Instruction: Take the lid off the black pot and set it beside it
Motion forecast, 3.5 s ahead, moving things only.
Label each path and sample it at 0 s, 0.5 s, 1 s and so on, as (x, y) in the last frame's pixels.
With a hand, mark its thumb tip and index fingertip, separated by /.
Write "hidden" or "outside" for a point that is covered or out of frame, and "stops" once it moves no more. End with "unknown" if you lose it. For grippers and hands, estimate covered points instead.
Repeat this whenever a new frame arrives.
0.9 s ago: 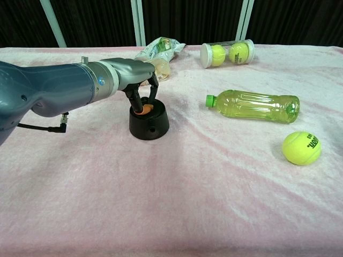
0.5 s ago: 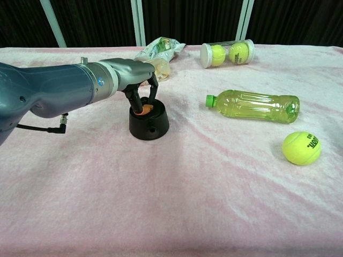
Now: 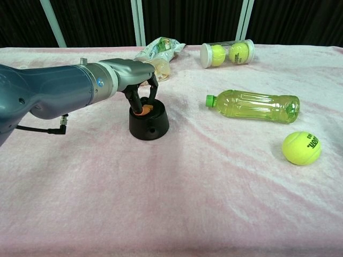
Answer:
black round pot lid: (148, 110) (148, 109) (148, 100) (131, 80) (97, 96) (100, 119) stops
five-fingered robot hand: (149, 110)/(150, 104) (149, 109)/(150, 103) (148, 99)/(150, 94) (131, 78)/(134, 73) (96, 94)/(99, 89) (100, 116)/(102, 112) (103, 107)/(125, 60) outside

